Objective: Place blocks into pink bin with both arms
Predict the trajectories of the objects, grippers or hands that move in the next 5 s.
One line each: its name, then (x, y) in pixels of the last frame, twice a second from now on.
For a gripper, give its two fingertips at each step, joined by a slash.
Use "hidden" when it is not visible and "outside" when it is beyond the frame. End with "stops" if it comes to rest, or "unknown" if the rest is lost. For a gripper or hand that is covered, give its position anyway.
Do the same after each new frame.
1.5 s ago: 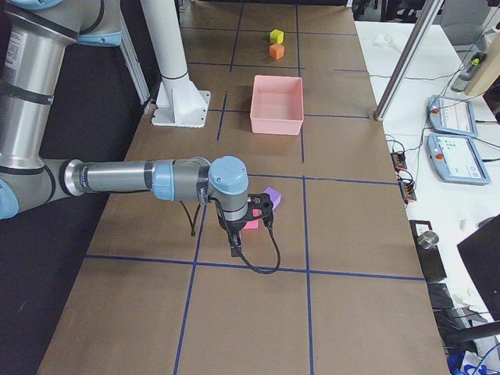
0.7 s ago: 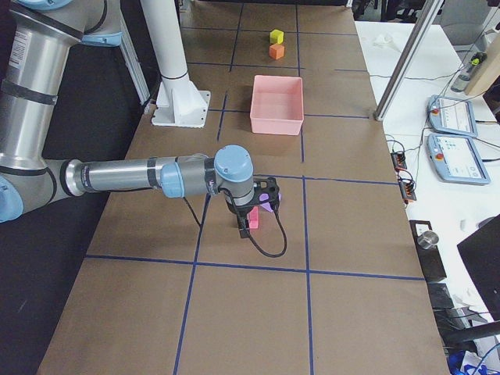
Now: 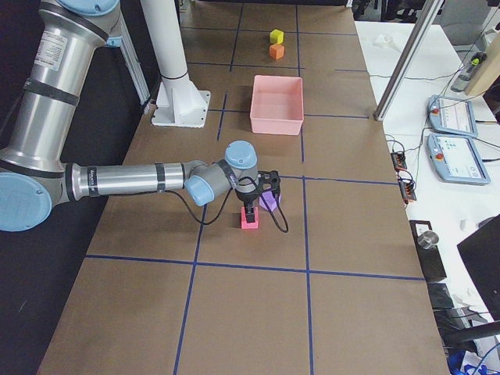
pink-red block: (249, 218) (249, 218) (249, 218) (251, 205) (252, 192) (254, 175) (260, 144) (265, 112) (268, 100) (268, 107) (268, 112)
robot's left gripper: outside outside outside outside outside outside outside outside (283, 2)/(277, 7) (283, 19)/(274, 23) (283, 33)/(274, 37)
robot's right gripper: (251, 197)/(252, 219) (252, 198)/(253, 219) (248, 203)/(250, 224) (247, 209)/(249, 229) (251, 203)/(252, 216) (254, 170)/(255, 182) (265, 128)/(265, 139) (269, 99)/(268, 108) (267, 93)/(265, 102) (270, 91)/(268, 104) (272, 98)/(271, 112)

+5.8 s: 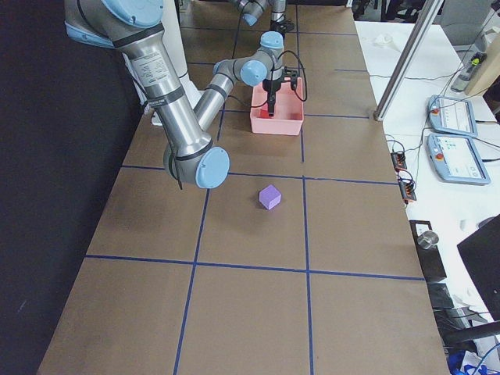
orange block: hidden hidden hidden (287, 51) (280, 68) (273, 84) (270, 92) stops
robot's left gripper: (278, 48)/(269, 52) (278, 52)/(272, 55) (282, 49)/(277, 52) (290, 46)/(286, 49) (286, 54)/(283, 58) (275, 67)/(273, 73) (273, 67)/(270, 75) (273, 67)/(269, 76) (272, 68)/(268, 76) (272, 68)/(268, 76) (274, 63)/(267, 71)
robot's right gripper: (272, 101)/(271, 115) (272, 101)/(271, 116) (276, 108)/(278, 122) (280, 133)/(285, 149) (277, 163)/(288, 181) (275, 177)/(289, 194) (272, 177)/(285, 193) (265, 179)/(277, 195) (261, 188)/(274, 203) (261, 193)/(271, 205) (266, 180)/(271, 191)

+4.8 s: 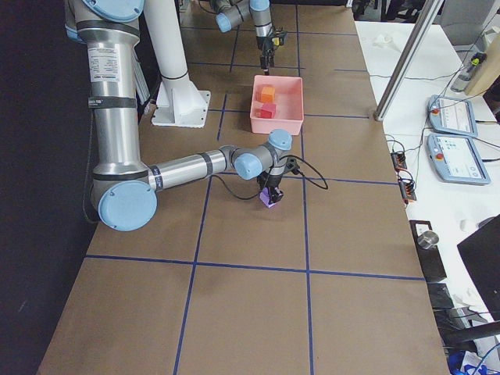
purple block: (270, 196) (273, 182) (274, 143) (275, 104) (291, 117) stops
robot's left gripper: (272, 66)/(267, 75) (279, 55)/(270, 63) (289, 37)/(278, 43) (286, 24)/(274, 29) (281, 25)/(270, 30) (277, 26)/(268, 32) (276, 27)/(268, 33) (276, 29)/(269, 35) (276, 34)/(269, 40) (277, 38)/(271, 43) (278, 41)/(274, 44)
robot's right gripper: (263, 190)/(271, 200) (270, 164)/(273, 175) (274, 126)/(274, 136) (273, 99)/(270, 107) (275, 89)/(270, 100) (275, 90)/(269, 102) (274, 93)/(268, 105) (273, 95)/(268, 107) (271, 96)/(266, 109) (271, 95)/(268, 109) (279, 101)/(277, 116)

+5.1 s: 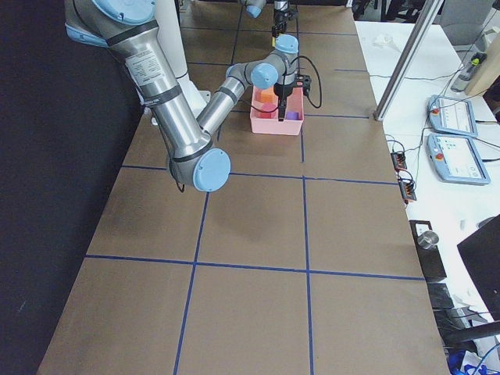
yellow block: (279, 41) (280, 51) (281, 60) (283, 72) (288, 94) (289, 98) stops
robot's left gripper: (280, 41)/(275, 44) (289, 40)/(286, 43) (290, 50)/(289, 54) (280, 70)/(280, 75) (283, 55)/(280, 64) (294, 26)/(288, 34) outside/(284, 5) outside outside outside outside
robot's right gripper: (281, 105)/(280, 120) (290, 132)/(294, 149) (282, 176)/(292, 197) (266, 203)/(277, 226) (260, 209)/(269, 233) (252, 221)/(260, 246) (244, 231)/(250, 258) (244, 231)/(248, 258) (246, 230)/(250, 257) (247, 225)/(251, 252) (247, 229)/(250, 257)

